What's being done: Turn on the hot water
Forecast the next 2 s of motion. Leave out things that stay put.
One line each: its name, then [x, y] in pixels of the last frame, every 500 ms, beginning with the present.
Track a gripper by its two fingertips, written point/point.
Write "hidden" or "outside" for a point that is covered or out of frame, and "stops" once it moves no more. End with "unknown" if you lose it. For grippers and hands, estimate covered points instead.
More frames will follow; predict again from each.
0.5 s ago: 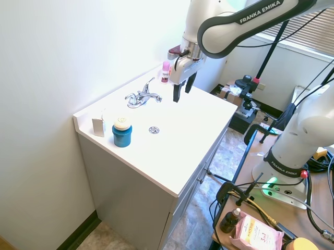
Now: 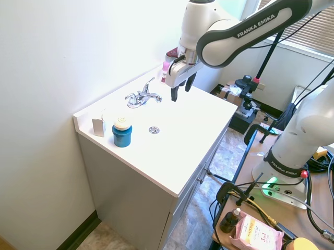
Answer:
gripper: [174, 102]/[187, 92] [152, 94]/[168, 85] [137, 91]/[154, 83] [131, 94]/[148, 85] [129, 98]/[145, 89]

